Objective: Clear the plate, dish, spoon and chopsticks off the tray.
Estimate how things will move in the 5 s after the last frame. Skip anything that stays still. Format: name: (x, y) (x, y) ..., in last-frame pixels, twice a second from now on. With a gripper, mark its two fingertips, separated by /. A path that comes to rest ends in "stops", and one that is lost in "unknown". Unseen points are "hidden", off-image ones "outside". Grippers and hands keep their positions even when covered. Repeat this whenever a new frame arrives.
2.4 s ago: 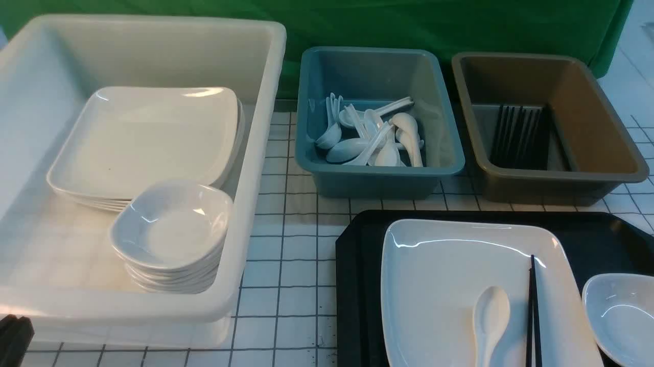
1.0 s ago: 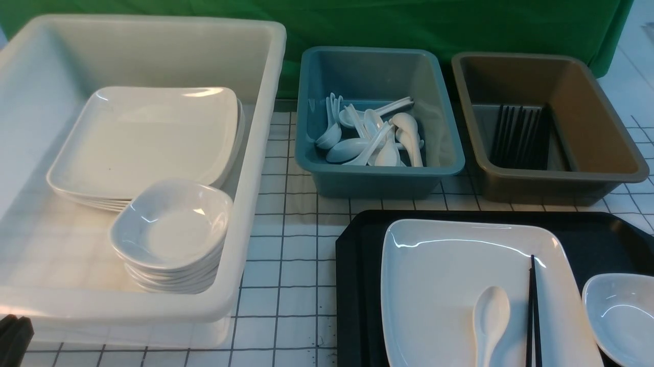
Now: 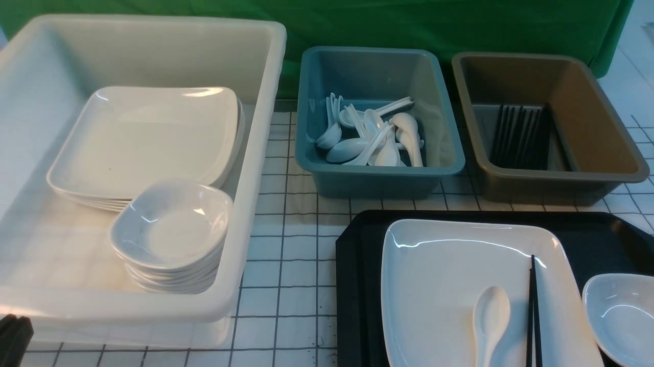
black chopsticks: (533, 318) (533, 318) (533, 318) (533, 318) (527, 316) (595, 145) (543, 61) (525, 102) (507, 144) stops
robot's left gripper: (18, 325)/(22, 325) (18, 324)/(21, 324) (18, 324)/(21, 324) (18, 324)/(21, 324) (18, 324)/(21, 324) (18, 324)/(21, 324) (18, 324)/(21, 324) (18, 324)/(21, 324) (18, 324)/(21, 324) (35, 306)/(35, 304) (26, 288)/(26, 287)
robot's right gripper: outside outside (562, 318)/(589, 318) (506, 322)/(540, 321) (524, 327)/(536, 325) (583, 110)/(597, 109) (530, 29)/(547, 28) (557, 91)/(559, 91) outside outside outside

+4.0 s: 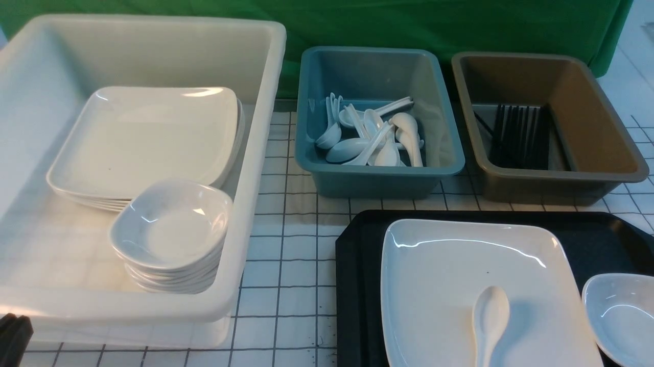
white soup spoon: (489, 326) (489, 326) (489, 326) (489, 326) hidden hidden hidden hidden hidden (421, 39) (386, 110)
robot's left gripper: (18, 324)/(21, 324) (35, 306)/(35, 304) (26, 288)/(26, 287) (93, 270)/(96, 270) (362, 338)/(377, 341) (473, 340)/(521, 366) outside outside (498, 298)/(500, 300) (411, 10)/(413, 11) (386, 62)/(399, 58)

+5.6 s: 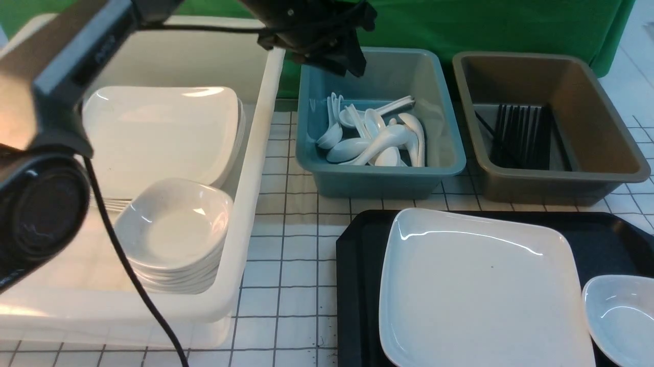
small white dish: (626, 319) (626, 319) (626, 319) (634, 312) (641, 305) (648, 298) (464, 267) (280, 237) (170, 219) stops
white square plate: (481, 296) (481, 296) (481, 296) (486, 297) (491, 298) stops
robot's left gripper: (348, 69)/(361, 67) (317, 68)/(317, 68) (248, 244)/(248, 244) (252, 250)/(253, 250) (265, 254)/(266, 255) (268, 247)/(268, 247) (163, 172)/(163, 172) outside/(0, 151) outside (24, 158)/(24, 158) (143, 148)/(143, 148)
robot's right gripper: outside outside (610, 339)/(645, 315) (600, 346)/(628, 310) (609, 330)/(616, 320) (651, 297)/outside (607, 210)/(614, 204) (254, 161)/(259, 153) (175, 191)/(176, 178) (182, 180)/(190, 150) (430, 35)/(432, 31)

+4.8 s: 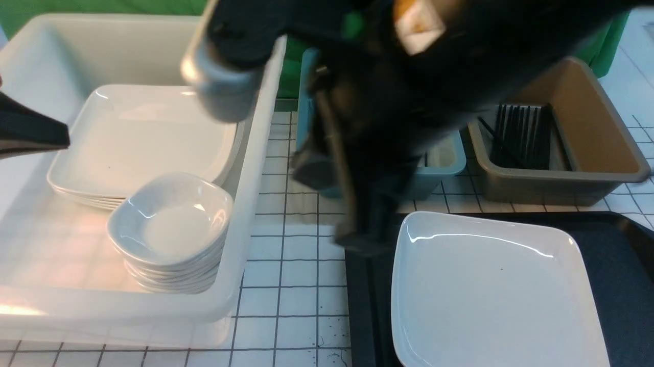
white square plate: (496, 299) (496, 299) (496, 299) (499, 300) (533, 301) (568, 303) (589, 311) (549, 355) stops
robot's left gripper: (66, 135)/(66, 135) (279, 217)/(280, 217) (399, 307)/(422, 312) (392, 316)/(435, 325) (432, 322)/(467, 331) (470, 350)/(503, 358) (496, 363)/(500, 364) (494, 250)/(495, 250) (446, 308)/(447, 309) (422, 341)/(457, 349) (439, 343)/(483, 349)
robot's right gripper: (292, 120)/(293, 117) outside outside outside outside outside outside outside outside outside outside

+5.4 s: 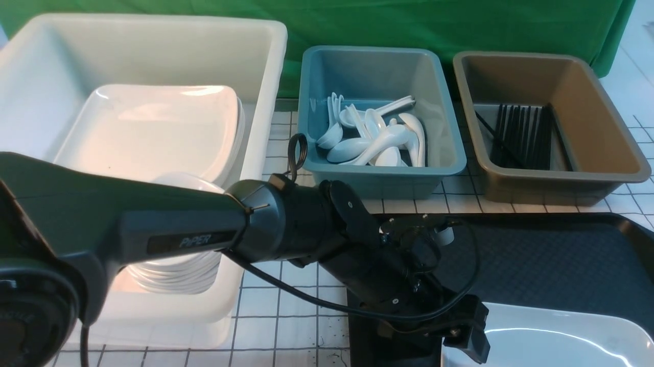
white square plate: (549, 353) (549, 353) (549, 353) (538, 351) (516, 347) (499, 342) (474, 283) (296, 113) (162, 54) (126, 99) (149, 112)
robot's left gripper: (438, 345)/(483, 352) (438, 349)/(483, 357) (437, 351)/(482, 358) (436, 351)/(481, 359) (439, 348)/(483, 356) (455, 339)/(473, 339) (425, 245)/(430, 244) (259, 20)/(262, 15) outside (49, 76)/(54, 71) (70, 125)/(99, 110)
robot's right gripper: outside (599, 302)/(601, 299) outside outside outside outside (629, 300)/(631, 300) outside stops

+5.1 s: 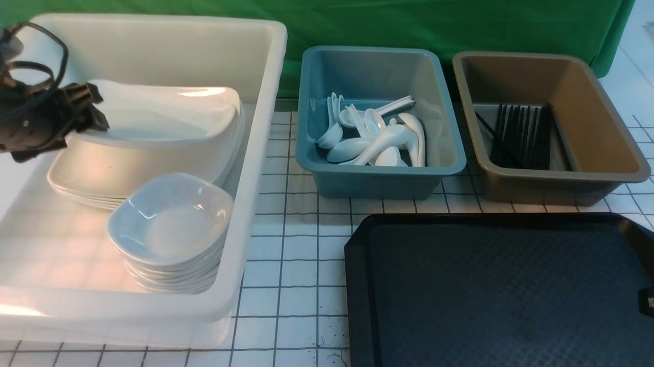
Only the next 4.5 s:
white square plate: (153, 114) (145, 123) (143, 119) (140, 117) (133, 120) (143, 134) stops
robot's left gripper: (73, 139)/(107, 122) (82, 171)/(120, 156) (57, 144)/(91, 135) (61, 144)/(104, 133) (46, 144)/(95, 133) (63, 109)/(107, 93) (90, 108)/(95, 107) (78, 78)/(78, 78) (77, 76)/(78, 76) (83, 74)/(83, 74)

